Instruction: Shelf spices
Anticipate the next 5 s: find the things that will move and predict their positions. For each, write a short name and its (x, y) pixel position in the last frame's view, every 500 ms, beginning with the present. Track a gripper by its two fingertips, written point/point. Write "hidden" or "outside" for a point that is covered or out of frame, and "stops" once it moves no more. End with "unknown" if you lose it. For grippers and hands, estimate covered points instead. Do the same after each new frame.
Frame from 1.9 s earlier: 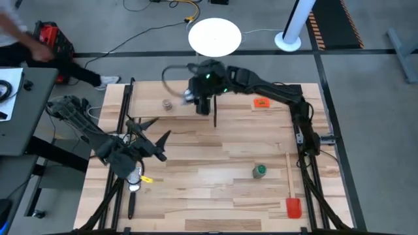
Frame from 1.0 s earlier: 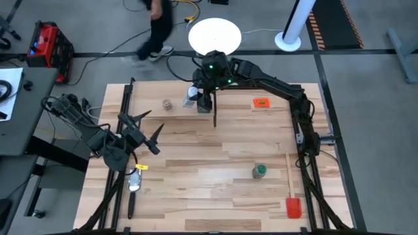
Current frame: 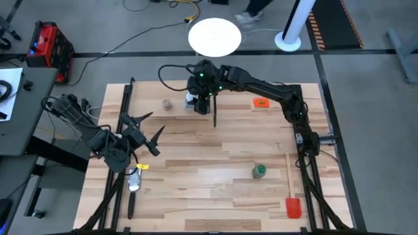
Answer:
robot's left gripper: (154, 113)/(164, 126) (154, 113)/(164, 126) (157, 117)/(166, 130) (159, 122)/(168, 135) (170, 131)/(171, 132) (169, 123)/(170, 123) stops
robot's right gripper: (188, 105)/(189, 96) (188, 106)/(189, 94) (185, 104)/(186, 91) (188, 113)/(187, 99) (195, 117)/(195, 117) (196, 105)/(196, 105) (194, 104)/(194, 104) (194, 97)/(194, 97) (193, 82)/(193, 82) (190, 85)/(190, 85) (189, 88)/(189, 88)

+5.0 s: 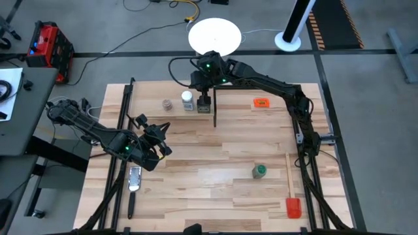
robot's left gripper: (169, 123)/(170, 123) (169, 123)/(170, 123) (169, 123)/(169, 123) (169, 123)/(169, 123) (169, 123)/(169, 123) (168, 121)/(168, 121) (176, 128)/(176, 128) (170, 111)/(170, 111) (164, 100)/(164, 100) (185, 157)/(185, 157) (204, 162)/(204, 162)
robot's right gripper: (189, 88)/(189, 88) (188, 92)/(188, 92) (188, 92)/(188, 92) (187, 94)/(187, 94) (195, 84)/(195, 84) (216, 105)/(216, 105) (234, 122)/(234, 122) (243, 112)/(243, 112) (235, 119)/(235, 119) (250, 136)/(250, 135) (268, 156)/(268, 156)

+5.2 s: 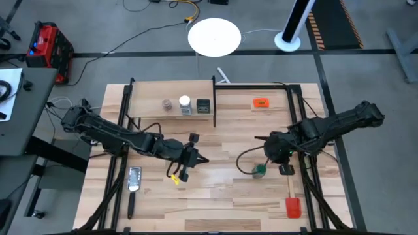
green-capped spice jar: (259, 171) (259, 171) (258, 170) (255, 168) (251, 165) (250, 163) (243, 161) (229, 156) (227, 155) (226, 156) (220, 160)
robot's left gripper: (209, 161)/(209, 161) (210, 153)/(210, 153) (211, 150)/(211, 150) (211, 151)/(211, 151) (216, 150)/(216, 150) (224, 147)/(224, 147) (223, 147)/(223, 147) (216, 147)/(216, 147) (212, 152)/(212, 152) (209, 155)/(209, 155) (203, 164)/(203, 164)
robot's right gripper: (272, 163)/(271, 160) (267, 172)/(265, 160) (262, 178)/(261, 167) (261, 171)/(261, 159) (261, 165)/(263, 155) (259, 165)/(261, 161) (249, 162)/(249, 160) (234, 154)/(234, 152) (240, 140)/(240, 138) (228, 147)/(228, 145) (216, 151)/(215, 149)

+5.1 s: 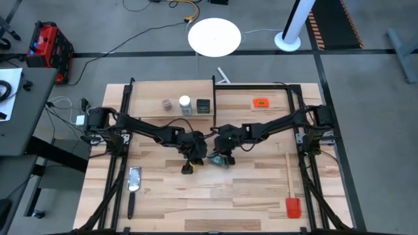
robot's left gripper: (202, 165)/(202, 165) (212, 157)/(212, 158) (216, 152)/(215, 161) (218, 155)/(215, 165) (219, 160)/(216, 169) stops
robot's right gripper: (214, 153)/(214, 151) (223, 142)/(222, 140) (240, 136)/(240, 134) (241, 138)/(241, 135) (242, 138)/(242, 136) (242, 138)/(242, 136) (242, 139)/(242, 136) (242, 140)/(242, 138) stops

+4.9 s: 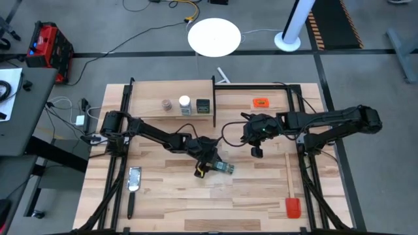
green-capped spice jar: (221, 166) (222, 168) (223, 169) (224, 169) (224, 168) (211, 140) (207, 147) (204, 154) (202, 155) (201, 155) (199, 157)
robot's left gripper: (221, 162)/(217, 171) (220, 162)/(217, 172) (222, 166)/(219, 175) (223, 168)/(220, 175) (223, 164)/(221, 171) (208, 136)/(208, 140) (205, 138)/(206, 143) (198, 147)/(200, 152) (198, 151)/(197, 161) (201, 155)/(199, 162) (199, 157)/(196, 163)
robot's right gripper: (241, 142)/(241, 140) (241, 148)/(241, 146) (241, 147)/(241, 145) (241, 147)/(241, 145) (241, 149)/(241, 146) (235, 144)/(235, 142) (227, 147)/(227, 144) (226, 151)/(225, 142) (227, 158)/(227, 145) (217, 154)/(216, 144) (207, 157)/(205, 148)

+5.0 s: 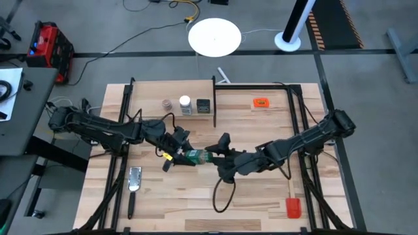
green-capped spice jar: (199, 157) (198, 158) (197, 159) (197, 160) (197, 161) (197, 162) (196, 163) (197, 157) (191, 154) (177, 170) (170, 172)
robot's left gripper: (199, 157)/(196, 163) (199, 157)/(195, 164) (199, 157)/(195, 164) (198, 158)/(195, 165) (198, 158)/(195, 165) (199, 158)/(195, 165) (198, 161)/(193, 168) (198, 159)/(194, 167) (197, 150)/(193, 158) (183, 165)/(177, 173) (174, 167)/(168, 175)
robot's right gripper: (207, 157)/(205, 148) (206, 160)/(202, 151) (206, 161)/(202, 153) (206, 165)/(202, 157) (207, 170)/(201, 162) (206, 171)/(200, 163) (204, 169)/(200, 160) (206, 160)/(202, 151) (206, 145)/(205, 142) (209, 145)/(209, 144) (208, 155)/(208, 154)

